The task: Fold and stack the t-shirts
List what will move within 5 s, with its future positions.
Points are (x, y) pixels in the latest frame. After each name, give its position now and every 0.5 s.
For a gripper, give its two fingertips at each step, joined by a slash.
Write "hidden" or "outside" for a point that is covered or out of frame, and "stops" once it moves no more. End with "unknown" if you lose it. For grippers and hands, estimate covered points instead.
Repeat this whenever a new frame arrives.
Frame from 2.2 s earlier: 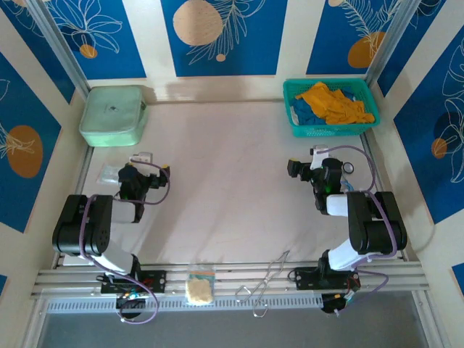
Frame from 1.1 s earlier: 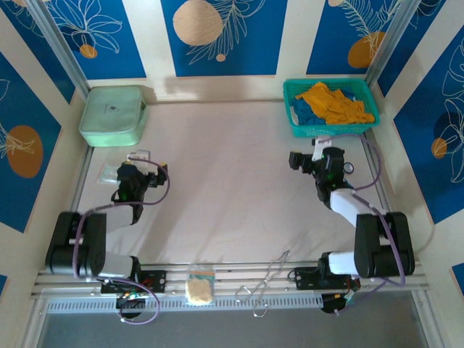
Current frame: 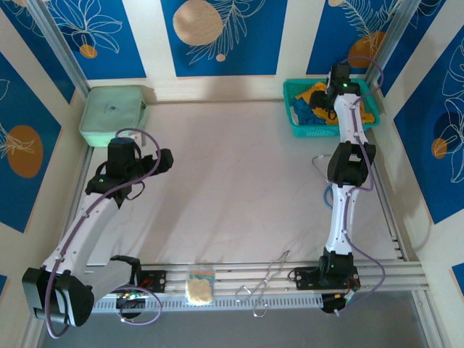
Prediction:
orange t-shirt: (334, 105) (335, 106) (302, 109) (269, 112) (239, 121) (221, 152) (221, 164) (225, 164) stops
robot's left gripper: (143, 161)/(168, 155) (153, 159)/(178, 155) (154, 157)/(179, 154) (147, 158)/(174, 156) (131, 156)/(160, 153) (120, 160)/(151, 156) (150, 179)/(176, 174) (173, 169)/(195, 162) (184, 162)/(203, 153) (199, 158)/(200, 158) (205, 164)/(205, 164)
robot's right gripper: (316, 105)/(335, 109) (330, 109)/(334, 110) (332, 101)/(332, 101) (314, 33)/(314, 33) (228, 82)/(228, 82) (218, 132)/(218, 132) (257, 136)/(266, 139) (254, 171)/(263, 177) (244, 178)/(249, 185) (242, 177)/(247, 184) (233, 170)/(237, 177)

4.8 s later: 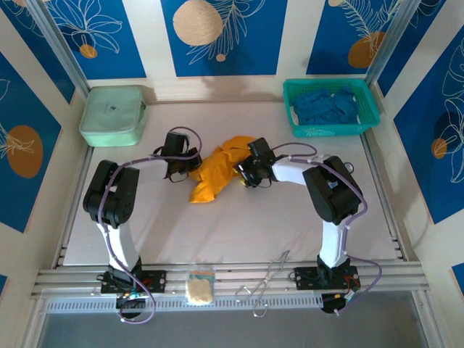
orange t-shirt: (225, 164) (225, 165) (225, 165) (224, 165) (223, 164) (231, 168) (245, 174) (254, 178) stops
robot's left gripper: (200, 161)/(200, 161) (204, 168)/(204, 168) (193, 151)/(193, 151) (190, 146)/(190, 146) (190, 148)/(190, 148) (189, 150)/(190, 150) (185, 148)/(185, 148) (190, 157)/(198, 156) (199, 184)/(214, 179) (202, 186)/(209, 182) (202, 186)/(215, 178)
robot's right gripper: (236, 171)/(241, 179) (232, 173)/(233, 174) (254, 168)/(254, 168) (256, 167)/(264, 172) (246, 167)/(252, 170) (251, 169)/(256, 171) (283, 187)/(286, 188) (293, 176)/(301, 179) (271, 197)/(279, 202) (258, 198)/(265, 203) (256, 197)/(263, 202)

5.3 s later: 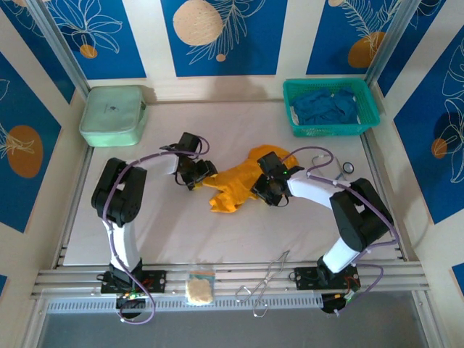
orange t-shirt: (254, 178) (254, 178) (263, 175) (269, 172) (266, 166) (260, 160) (255, 162) (247, 168) (232, 165) (225, 160) (226, 157)
robot's left gripper: (203, 187)/(216, 178) (208, 185)/(216, 181) (224, 173)/(224, 172) (250, 149)/(250, 148) (249, 134)/(249, 134) (239, 135)/(239, 135) (236, 132)/(236, 132) (206, 135)/(207, 135) (174, 131)/(175, 131) (187, 105)/(206, 108) (165, 134)/(186, 134)
robot's right gripper: (257, 192)/(264, 197) (257, 190)/(264, 194) (263, 191)/(271, 197) (257, 190)/(264, 195) (259, 183)/(269, 189) (292, 184)/(304, 191) (296, 193)/(304, 197) (305, 186)/(305, 186) (300, 148)/(300, 148) (291, 155)/(301, 154) (249, 174)/(260, 174)

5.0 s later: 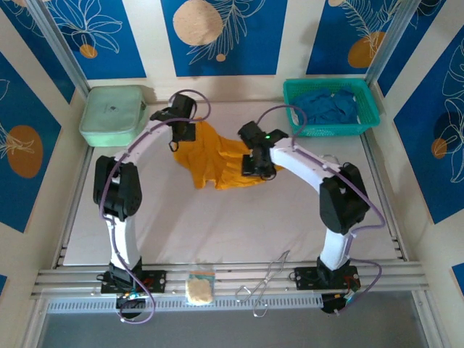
orange t-shirt: (226, 157) (226, 157) (226, 157) (226, 157) (228, 155) (235, 160) (241, 166) (242, 168) (241, 167) (239, 161) (230, 173)
robot's left gripper: (166, 133)/(187, 134) (160, 151)/(179, 147) (155, 150)/(174, 145) (151, 148)/(170, 143) (151, 152)/(169, 148) (157, 158)/(175, 153) (166, 168)/(185, 159) (171, 147)/(186, 142) (178, 151)/(179, 151) (177, 127)/(177, 127) (161, 160)/(162, 160)
robot's right gripper: (250, 173)/(262, 173) (204, 184)/(217, 188) (197, 181)/(207, 186) (202, 175)/(211, 179) (208, 170)/(208, 170) (260, 162)/(260, 162) (284, 183)/(284, 183) (286, 186)/(286, 186) (290, 185)/(290, 185) (293, 186)/(293, 186) (296, 193)/(296, 193)

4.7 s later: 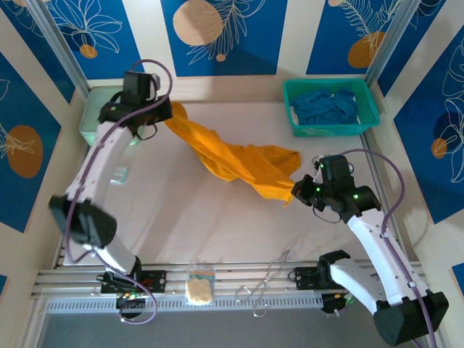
orange t-shirt: (237, 157) (225, 184) (220, 194) (221, 194) (223, 195) (223, 194) (223, 194) (223, 194) (223, 194) (226, 184) (225, 183)
robot's left gripper: (168, 110)/(169, 110) (155, 208)/(156, 208) (148, 216)/(165, 206) (180, 177)/(190, 173) (176, 172)/(184, 168) (165, 177)/(172, 172) (163, 167)/(172, 162) (164, 171)/(173, 166) (165, 168)/(173, 163) (174, 149)/(179, 146) (170, 154)/(175, 151)
robot's right gripper: (295, 191)/(295, 191) (294, 197)/(294, 197) (295, 213)/(295, 213) (304, 219)/(304, 219) (312, 219)/(312, 219) (304, 225)/(308, 229) (295, 175)/(307, 181) (248, 143)/(261, 140) (245, 147)/(245, 147) (255, 113)/(255, 113) (244, 140)/(250, 139)

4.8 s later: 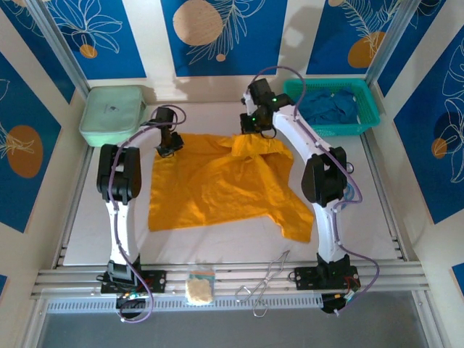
robot's left gripper: (173, 151)/(177, 148) (168, 157)/(173, 154) (167, 157)/(172, 154) (167, 159)/(172, 156) (167, 159)/(173, 156) (167, 159)/(173, 156) (167, 160)/(172, 157) (164, 157)/(172, 153) (156, 150)/(171, 145) (210, 176)/(218, 177) (219, 188)/(226, 189)
robot's right gripper: (247, 130)/(247, 130) (245, 146)/(253, 144) (229, 173)/(237, 169) (231, 172)/(238, 169) (228, 170)/(233, 168) (231, 169)/(231, 169) (274, 70)/(275, 70) (257, 112)/(274, 103) (258, 128)/(268, 126) (255, 131)/(255, 131) (251, 141)/(251, 141)

